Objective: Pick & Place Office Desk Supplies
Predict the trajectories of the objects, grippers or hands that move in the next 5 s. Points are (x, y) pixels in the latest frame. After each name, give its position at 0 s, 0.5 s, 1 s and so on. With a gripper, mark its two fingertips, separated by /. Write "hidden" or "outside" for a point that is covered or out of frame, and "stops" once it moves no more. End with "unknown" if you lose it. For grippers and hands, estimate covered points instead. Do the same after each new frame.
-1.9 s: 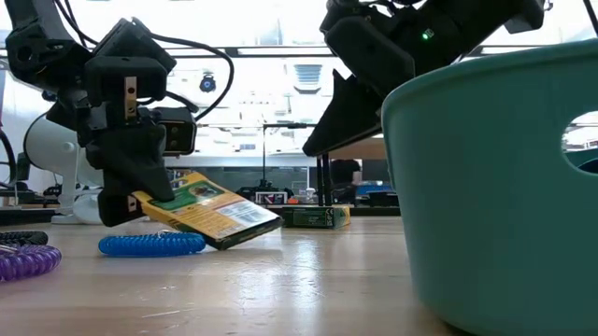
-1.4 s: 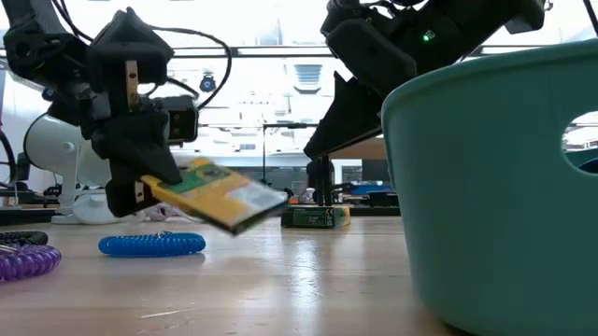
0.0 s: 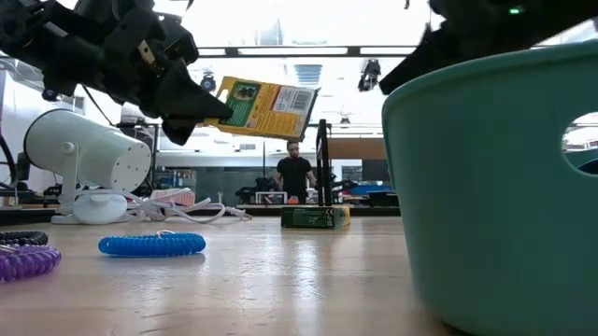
yellow and green crayon box: (262, 109) (262, 108) (290, 64) (343, 19) (441, 9) (527, 14) (547, 7) hidden hidden hidden hidden
robot's left gripper: (232, 116)/(231, 115) (232, 114)/(232, 114) (239, 93)/(239, 93) (303, 17)/(302, 16) (415, 10)/(415, 8) (468, 30)/(468, 29) (504, 13)/(504, 12) (452, 101)/(452, 101) (443, 175)/(444, 175) (433, 186)/(445, 181) (422, 206)/(437, 197)
robot's right gripper: (376, 108)/(378, 110) (431, 90)/(431, 93) (452, 54)/(452, 57) (452, 58)/(452, 61) (452, 61)/(451, 64) stops

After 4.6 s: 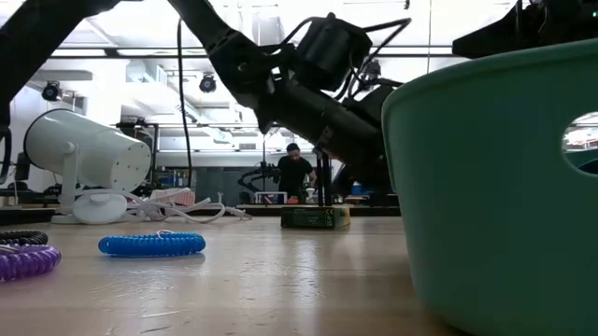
robot's left gripper: (430, 192)/(443, 186) (419, 208)/(438, 198) (417, 210)/(441, 197) (418, 209)/(441, 195) (417, 210)/(442, 194) (407, 221)/(434, 207) (408, 212)/(434, 200) (427, 140)/(448, 128) (376, 75)/(387, 63) (298, 42)/(301, 30) (251, 47)/(252, 38)

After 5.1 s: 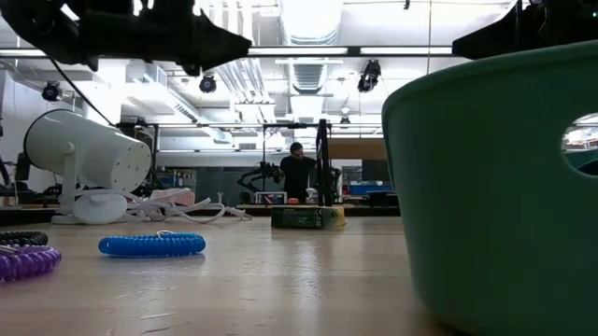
robot's left gripper: (249, 50)/(252, 43) (251, 58)/(249, 49) (247, 90)/(245, 82) (244, 103)/(241, 95) (241, 112)/(238, 105) (241, 112)/(238, 104) (236, 125)/(232, 117) stops
robot's right gripper: (452, 64)/(451, 67) (452, 64)/(451, 67) (452, 64)/(451, 67) (452, 64)/(451, 67) (452, 64)/(451, 67) (452, 64)/(451, 67) (452, 63)/(451, 66) (452, 62)/(451, 66) (449, 35)/(447, 39) (460, 112)/(460, 113) (415, 136)/(417, 137)

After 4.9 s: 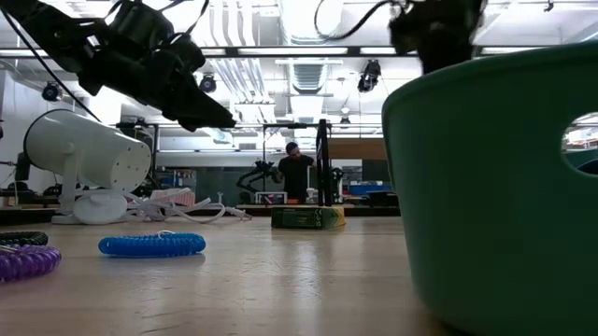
robot's right gripper: (423, 125)/(425, 127) (406, 173)/(416, 172) (401, 193)/(416, 188) (402, 238)/(422, 224) (388, 236)/(409, 218) (398, 246)/(415, 223) (409, 243)/(424, 219) (407, 243)/(422, 219) (412, 242)/(423, 223) (415, 238)/(421, 228) (425, 246)/(427, 242)

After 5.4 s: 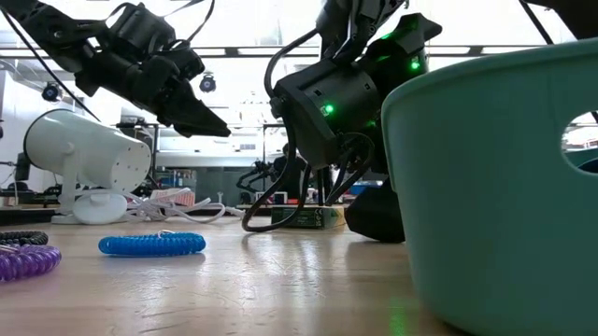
robot's right gripper: (426, 245)/(426, 245) (410, 215)/(410, 215) (398, 146)/(398, 146) (435, 38)/(435, 38) outside outside outside outside outside outside outside

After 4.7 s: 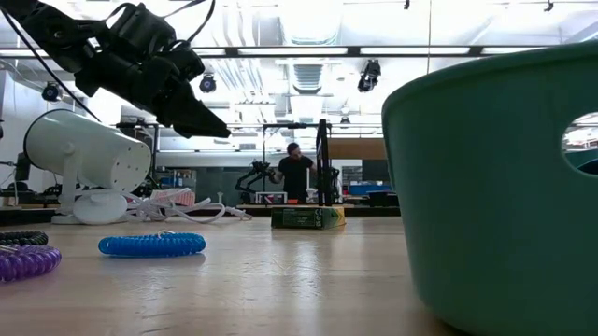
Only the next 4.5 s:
robot's right gripper: outside outside (508, 19)/(512, 30) (402, 56)/(407, 63) (331, 104)/(335, 109) (316, 175)/(321, 175) (319, 197)/(326, 195) (324, 216)/(331, 212) (320, 210)/(326, 207) (322, 221)/(329, 218)

